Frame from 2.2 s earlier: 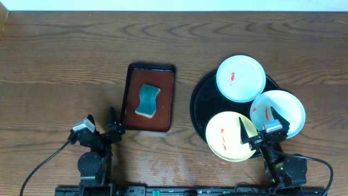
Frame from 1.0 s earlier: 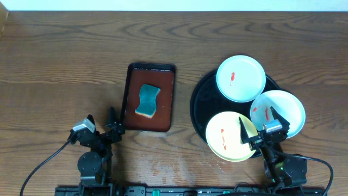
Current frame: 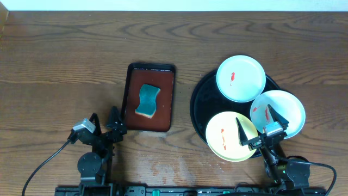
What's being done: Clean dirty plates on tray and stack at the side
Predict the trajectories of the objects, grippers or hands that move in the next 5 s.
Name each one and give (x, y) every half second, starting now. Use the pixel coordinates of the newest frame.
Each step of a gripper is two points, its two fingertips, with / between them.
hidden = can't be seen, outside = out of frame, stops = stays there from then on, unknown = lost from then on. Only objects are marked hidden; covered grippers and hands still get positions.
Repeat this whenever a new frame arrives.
green and yellow sponge: (147, 101) (147, 101) (147, 101) (147, 101) (147, 101) (147, 101) (147, 101) (147, 101) (147, 101) (158, 91) (191, 92)
yellow plate: (232, 137) (232, 137) (232, 137) (231, 134) (227, 127) (221, 111) (219, 114) stops
robot's left gripper: (96, 113)/(114, 107) (97, 101)/(119, 95) (105, 104)/(130, 94) (105, 104)/(131, 94) (105, 104)/(131, 94) (105, 104)/(131, 94) (120, 101)/(143, 96) (143, 99)/(152, 99) (147, 100)/(148, 100) (148, 86)/(149, 86) (194, 84)/(195, 84)
robot's right gripper: (237, 117)/(266, 106) (241, 108)/(271, 97) (230, 110)/(255, 110) (248, 127)/(262, 133) (249, 135)/(249, 135) (244, 115)/(244, 115) (238, 110)/(244, 112) (238, 109)/(245, 110) (240, 110)/(251, 112) (242, 112)/(250, 114) (240, 113)/(240, 113)

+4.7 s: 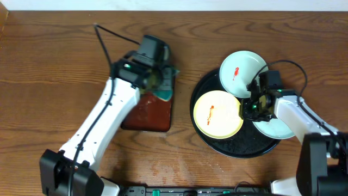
green and yellow sponge: (166, 84) (208, 97) (214, 108) (205, 103) (220, 109) (211, 112) (206, 103) (214, 112) (183, 98) (151, 83) (150, 95)
yellow plate: (219, 114) (217, 113) (217, 113) (216, 109) (216, 109) (216, 110) (214, 108) (214, 109) (214, 109) (214, 108) (224, 99)
pale green plate: (277, 115) (277, 117) (277, 117) (275, 120) stops
pale green plate: (244, 74) (246, 74) (246, 74) (249, 75) stops
robot's left gripper: (165, 79)/(166, 79) (209, 94)/(210, 95) (211, 107)/(212, 107) (204, 100)/(205, 100) (224, 110)/(225, 110) (203, 109)/(204, 109) (209, 99)/(210, 99) (218, 114)/(220, 114) (191, 93)/(193, 93) (149, 78)/(150, 78) (146, 90)/(154, 89)
robot's right gripper: (240, 114)/(243, 115) (240, 113)/(240, 113) (239, 113)/(239, 113) (238, 113)/(238, 113) (238, 112)/(238, 112) (238, 112)/(238, 112) (237, 113)/(237, 113) (237, 113)/(237, 113) (237, 113)/(237, 113) (237, 111)/(237, 111) (247, 101)/(247, 101)

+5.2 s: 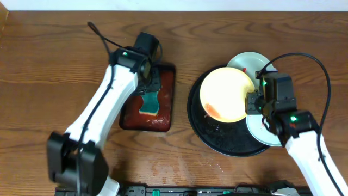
yellow plate: (227, 95) (226, 90) (215, 91) (214, 93) (215, 91) (215, 91) (213, 91) (228, 92) (263, 96) (297, 99) (318, 101)
robot's left gripper: (143, 87)/(153, 85) (127, 82)/(149, 79) (123, 82)/(149, 78) stops
robot's right gripper: (254, 94)/(254, 94) (251, 88)/(251, 88) (239, 88)/(239, 88) (237, 88)/(237, 88) (237, 88)/(237, 88) (242, 86)/(242, 86) (233, 90)/(233, 90) (235, 91)/(235, 91) (312, 94)/(312, 94) (340, 125)/(340, 125) (314, 100)/(318, 108)

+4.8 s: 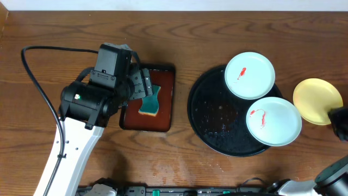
pale green plate: (273, 121) (273, 121) (272, 119) (256, 110) (231, 106) (226, 115) stops
pale green plate: (250, 75) (250, 75) (247, 73) (244, 71) stops
robot's left gripper: (123, 82)/(149, 78) (123, 82)/(149, 78) (123, 82)/(149, 78) (123, 82)/(149, 78) (123, 82)/(149, 78) (123, 84)/(149, 80) (141, 101)/(157, 101) (152, 105)/(153, 105) (143, 110)/(159, 109) (145, 116)/(151, 115) (144, 97)/(160, 97)
robot's right gripper: (331, 107)/(334, 117) (297, 108)/(307, 115) (295, 125)/(298, 128) (290, 113)/(290, 113) (249, 112)/(249, 112) (248, 111)/(253, 112) (252, 98)/(259, 99) stops

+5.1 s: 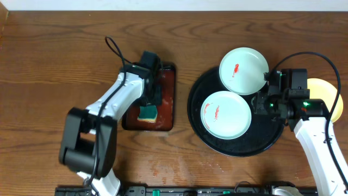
green and yellow sponge: (149, 107) (150, 108) (175, 95) (209, 105) (223, 114) (209, 103) (217, 107) (221, 113) (208, 103) (204, 101) (211, 104)
pale green plate: (226, 115) (226, 115) (226, 115) (224, 114) (223, 113) (221, 111) (221, 111) (221, 111) (216, 109) stops
robot's left gripper: (144, 100)/(158, 100) (148, 105)/(149, 105) (171, 86)/(172, 86) (214, 100)/(215, 101) (223, 112)/(224, 112) (202, 101)/(203, 101) (222, 105)/(223, 105) (222, 110)/(223, 110) (202, 99)/(203, 99) (197, 98)/(199, 98) (217, 101)/(218, 101)
robot's right gripper: (253, 101)/(260, 102) (259, 104)/(267, 106) (249, 109)/(253, 110) (245, 113)/(245, 113) (245, 113)/(245, 113) (243, 113)/(243, 113) (243, 113)/(243, 113) (243, 113)/(243, 113) (239, 113)/(239, 113) stops

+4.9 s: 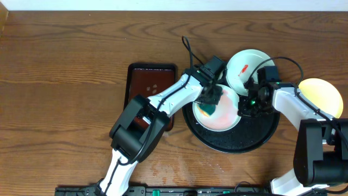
green and yellow sponge: (210, 102) (217, 109) (196, 102) (163, 101) (150, 100) stops
pale green plate: (217, 108) (218, 111) (218, 112) (220, 112) (225, 106) (225, 99) (216, 96) (212, 95) (212, 95) (212, 94) (227, 89)
pale green plate: (250, 72) (246, 71) (241, 71) stops
robot's left gripper: (213, 99)/(215, 100) (220, 108)/(221, 109) (196, 96)/(197, 96) (150, 92)/(153, 92) (143, 89)/(152, 89) (124, 83)/(149, 81) stops
robot's right gripper: (239, 113)/(239, 113) (240, 113)/(240, 113) (240, 113)/(240, 113) (239, 111)/(239, 111) (251, 99)/(251, 99) (245, 96)/(245, 96) (234, 96)/(234, 96) (233, 95)/(233, 95) (233, 95)/(233, 95) (233, 94)/(233, 94) (250, 87)/(250, 87)

